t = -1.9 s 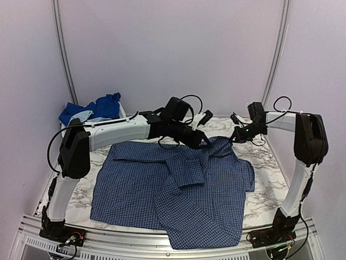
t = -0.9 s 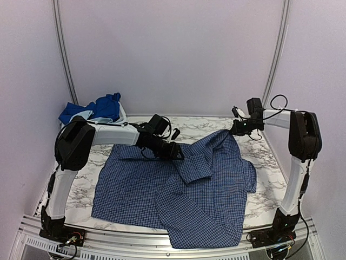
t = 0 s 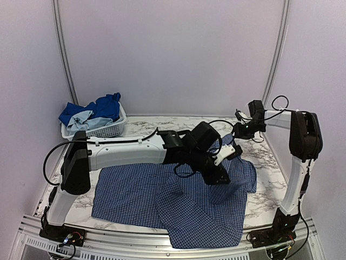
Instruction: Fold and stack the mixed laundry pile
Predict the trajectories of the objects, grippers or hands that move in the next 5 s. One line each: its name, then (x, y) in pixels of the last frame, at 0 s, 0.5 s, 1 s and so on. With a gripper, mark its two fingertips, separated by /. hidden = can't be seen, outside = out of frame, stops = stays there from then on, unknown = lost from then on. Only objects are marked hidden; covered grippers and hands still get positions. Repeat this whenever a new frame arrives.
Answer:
blue checked shirt: (180, 186) (179, 187) (179, 187) (179, 185) (181, 175) stops
robot's left gripper: (226, 177)/(228, 181) (154, 139)/(172, 142) (120, 149)/(138, 143) (115, 157)/(128, 151) (116, 158)/(129, 151) (122, 160)/(132, 155) (121, 161)/(129, 157) (124, 157)/(125, 156) (121, 159)/(124, 157) (121, 161)/(123, 160) (123, 155)/(123, 155)
robot's right gripper: (231, 136)/(237, 137) (241, 133)/(252, 139) (232, 177)/(245, 183) (227, 191)/(229, 193) (234, 162)/(237, 165) (236, 173)/(240, 176) (238, 170)/(238, 170) (237, 167)/(237, 167) (236, 159)/(236, 159) (235, 158)/(235, 158) (235, 149)/(235, 149)

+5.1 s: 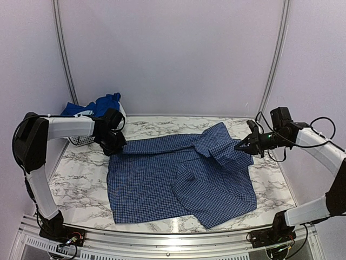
robot's left gripper: (121, 151)/(121, 151) (118, 152)/(118, 152) (119, 156)/(119, 156) (119, 158)/(119, 158) (120, 160)/(120, 160) (117, 162)/(125, 159) (115, 145)/(134, 140) (148, 155)/(167, 160) (175, 151)/(191, 166) (180, 146)/(190, 159) (182, 151)/(190, 165)
robot's right gripper: (235, 148)/(235, 148) (229, 166)/(229, 166) (211, 168)/(211, 168) (204, 169)/(204, 169) (196, 168)/(196, 168) (193, 170)/(193, 170) (180, 152)/(181, 155) (190, 133)/(196, 143) (204, 135)/(210, 144) (213, 140)/(219, 148) (222, 136)/(228, 145)

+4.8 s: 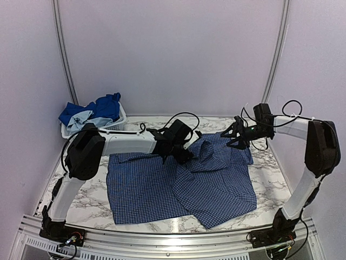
robot's left gripper: (180, 145)/(190, 157) (184, 148)/(191, 160) (189, 150)/(189, 150) (193, 139)/(193, 139) (196, 143)/(196, 143) (196, 136)/(196, 136) (176, 136)/(176, 136) (148, 147)/(148, 147) (136, 150)/(137, 150) (127, 146)/(137, 142) (129, 153)/(139, 150)
robot's right gripper: (221, 136)/(227, 144) (222, 136)/(228, 145) (232, 136)/(237, 142) (231, 136)/(234, 140) (227, 135)/(229, 138) (230, 137)/(230, 137) (231, 135)/(236, 139) (214, 138)/(219, 142) (216, 133)/(222, 137) (217, 124)/(224, 128) (213, 144)/(219, 148)

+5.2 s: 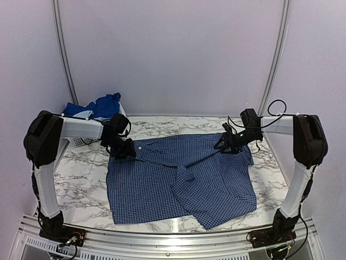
blue checked shirt: (180, 177) (177, 175) (177, 175) (177, 172) (178, 161) (179, 162) (179, 161) (179, 159) (180, 156) (181, 153) (181, 149)
robot's left gripper: (126, 157)/(135, 155) (118, 151)/(132, 147) (116, 150)/(134, 146) (119, 162)/(133, 162) (112, 194)/(124, 196) (102, 211)/(115, 211) (104, 221)/(115, 215) (113, 214)/(113, 214) (110, 186)/(110, 186) (107, 165)/(107, 165) (108, 167)/(108, 167)
robot's right gripper: (215, 148)/(221, 152) (201, 157)/(207, 160) (176, 172)/(182, 172) (180, 147)/(180, 146) (196, 99)/(196, 99) (208, 106)/(208, 106) (215, 101)/(215, 101) (215, 101)/(215, 101) (218, 80)/(218, 80) (215, 78)/(215, 78) (206, 77)/(207, 77)

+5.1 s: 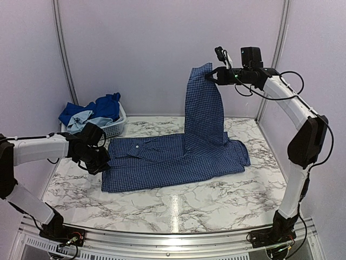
blue checked shirt: (182, 148) (183, 149) (185, 149) (186, 149) (188, 149) (185, 151) (184, 152) (181, 152) (179, 155) (176, 160) (175, 162)
robot's left gripper: (109, 167)/(109, 167) (115, 165)/(115, 165) (118, 166)/(118, 166) (114, 166)/(114, 166) (113, 166)/(113, 166) (116, 165)/(116, 165) (115, 166)/(119, 164) (106, 160)/(124, 153) (101, 153)/(120, 147) (98, 153)/(117, 146) (97, 152)/(115, 146)
robot's right gripper: (206, 77)/(206, 77) (214, 76)/(214, 76) (224, 86)/(224, 86) (237, 85)/(237, 85) (251, 83)/(251, 83) (243, 96)/(243, 96) (231, 92)/(231, 92) (215, 94)/(215, 94) (196, 96)/(196, 96) (173, 135)/(173, 135) (152, 141)/(153, 141)

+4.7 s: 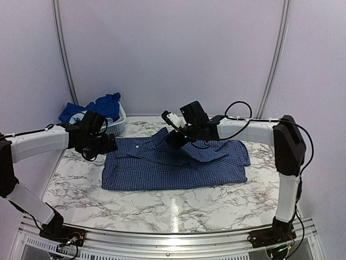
blue checked shirt: (176, 162) (175, 162) (175, 162) (175, 162) (175, 162) (175, 162) (175, 162) (175, 163) (173, 171) (172, 172) (177, 175)
robot's left gripper: (98, 153)/(116, 146) (97, 153)/(115, 146) (114, 144)/(132, 139) (136, 138)/(155, 137) (114, 134)/(133, 130) (108, 135)/(128, 131) (124, 146)/(142, 148) (130, 164)/(144, 169) (147, 177)/(166, 187) (134, 155)/(153, 160) (147, 185)/(160, 192)
robot's right gripper: (167, 141)/(167, 141) (146, 147)/(153, 145) (179, 134)/(187, 134) (181, 142)/(187, 143) (162, 148)/(167, 148) (144, 164)/(150, 162) (183, 154)/(190, 154) (206, 169)/(213, 170) (205, 136)/(213, 137) (201, 162)/(208, 163) (201, 154)/(207, 154)

